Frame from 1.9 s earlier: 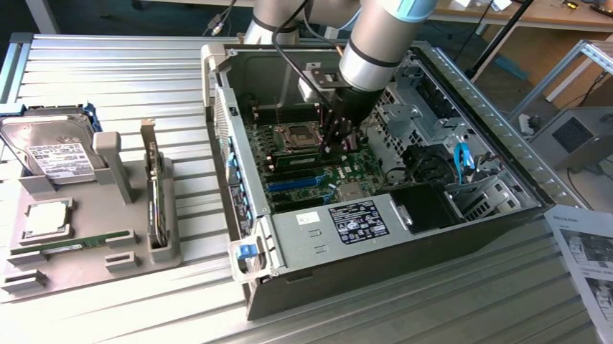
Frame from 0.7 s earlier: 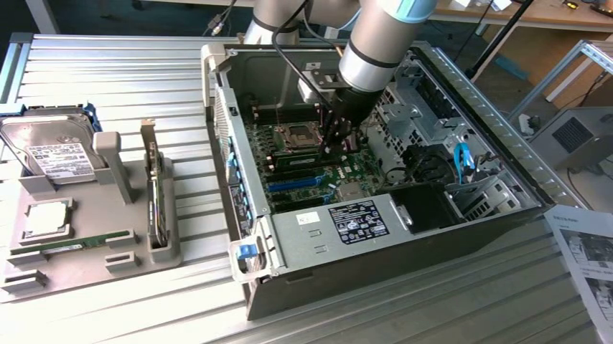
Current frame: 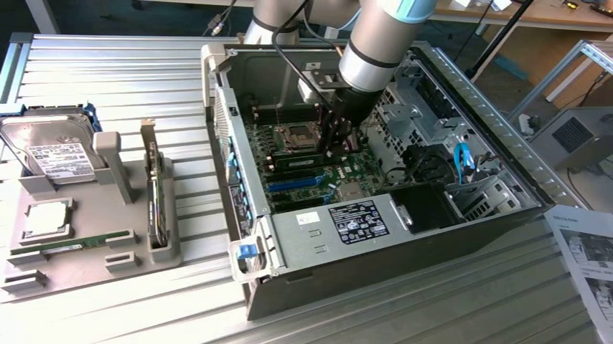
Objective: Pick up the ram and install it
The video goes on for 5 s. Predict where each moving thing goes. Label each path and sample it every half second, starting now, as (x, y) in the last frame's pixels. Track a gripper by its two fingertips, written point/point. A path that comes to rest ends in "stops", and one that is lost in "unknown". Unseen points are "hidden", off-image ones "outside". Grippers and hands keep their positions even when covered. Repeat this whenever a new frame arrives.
gripper: (323, 150)/(327, 159) (322, 147)/(328, 162) (322, 147)/(328, 161) (323, 145)/(329, 159) (324, 141)/(331, 155) (326, 136)/(333, 150) (328, 131)/(335, 145) (330, 126)/(337, 141) (331, 123)/(339, 138) (333, 120)/(340, 134) (334, 117)/(342, 131)

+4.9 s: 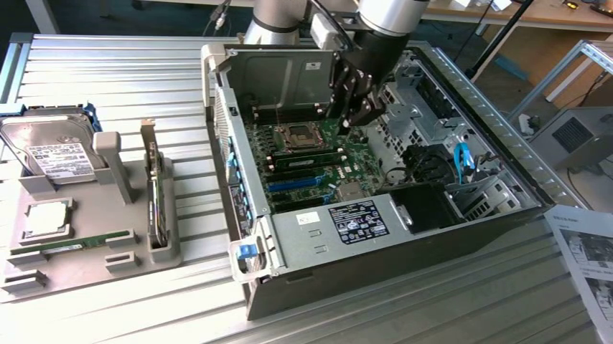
gripper: (334, 117)/(342, 132) (335, 114)/(343, 129) (337, 111)/(345, 125) (338, 107)/(347, 121) (339, 104)/(348, 119) (339, 104)/(348, 119) (339, 104)/(348, 119) (341, 108)/(345, 115) stops

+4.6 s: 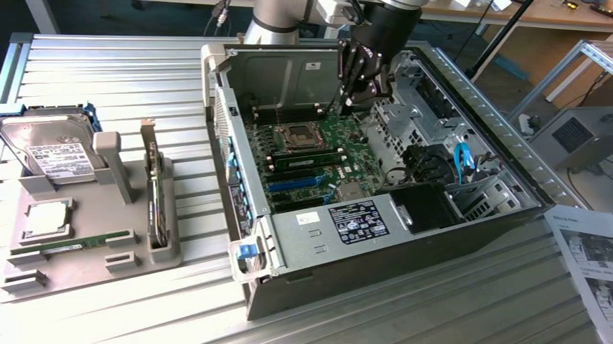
gripper: (343, 111)/(343, 112) (343, 111)/(343, 112) (343, 111)/(343, 112) (343, 111)/(343, 112) (343, 112)/(343, 112) (342, 114)/(342, 115) (341, 117)/(341, 117) (340, 120)/(340, 120) (339, 122)/(339, 122) (337, 125)/(338, 126) (336, 128)/(337, 128)

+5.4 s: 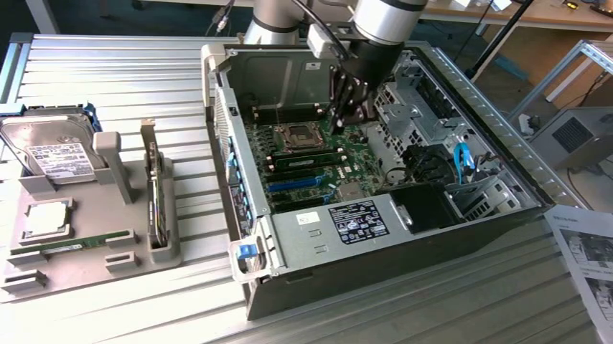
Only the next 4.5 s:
gripper: (335, 131)/(336, 131) (334, 133)/(335, 133) (334, 136)/(334, 136) (333, 138)/(333, 138) (332, 140)/(332, 140) (331, 142)/(331, 142) (330, 144)/(331, 144) stops

